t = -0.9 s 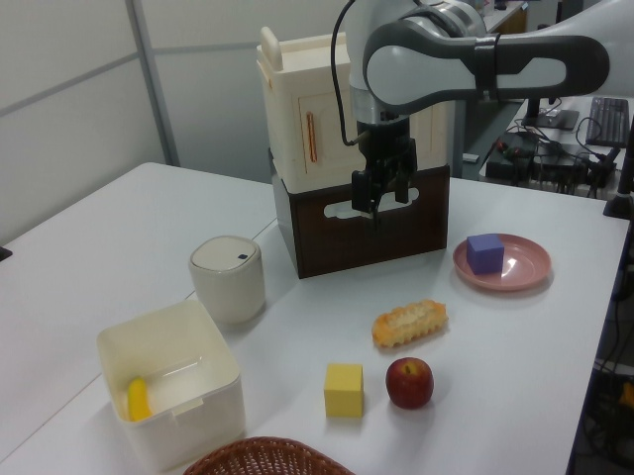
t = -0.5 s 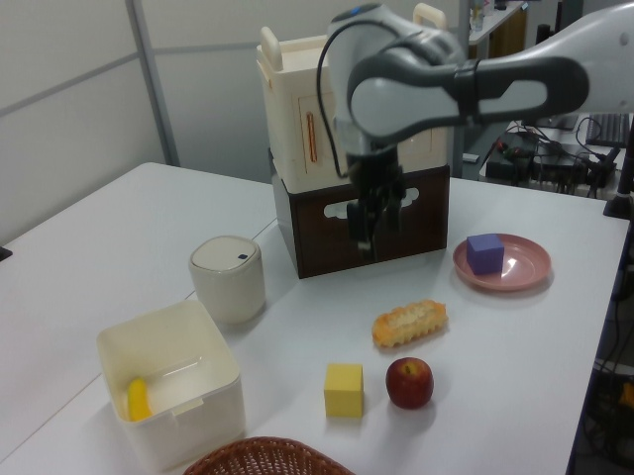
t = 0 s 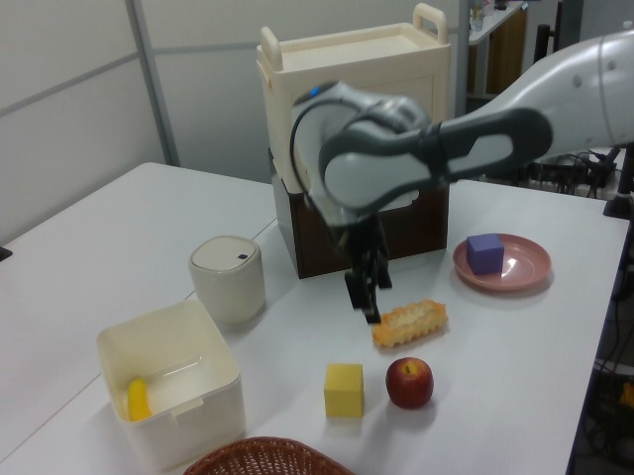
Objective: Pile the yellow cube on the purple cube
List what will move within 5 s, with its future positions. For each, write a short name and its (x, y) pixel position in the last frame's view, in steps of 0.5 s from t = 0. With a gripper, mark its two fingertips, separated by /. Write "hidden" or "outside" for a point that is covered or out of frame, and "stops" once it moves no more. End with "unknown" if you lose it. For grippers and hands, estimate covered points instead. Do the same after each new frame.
yellow cube: (344, 390) (344, 390) (343, 389) (348, 369) (381, 308) (427, 263) (478, 235) (476, 233) (481, 224) stops
gripper: (386, 288)/(375, 321) (370, 347)/(363, 383) (353, 370)/(344, 407) (349, 369)/(341, 392) (388, 294)/(377, 313) (435, 256)/(425, 273) (484, 229)/(477, 243) (482, 226)/(475, 240) (488, 217)/(481, 232) (492, 210)/(483, 231) (493, 198)/(483, 223)

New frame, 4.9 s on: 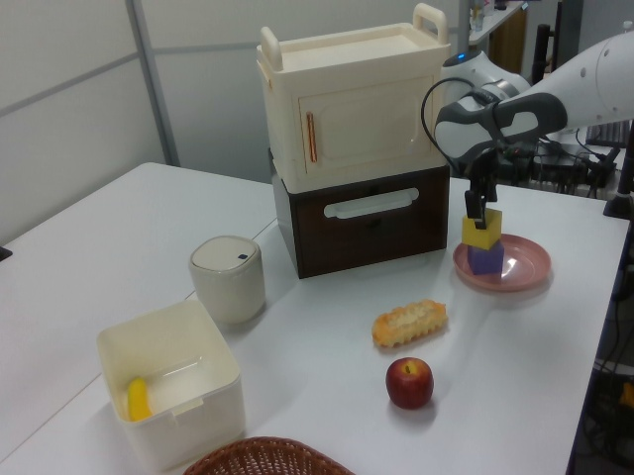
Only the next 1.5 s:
gripper: (493, 201)/(483, 227) (468, 198)/(455, 224) (405, 215)/(384, 244) (373, 208)/(342, 235)

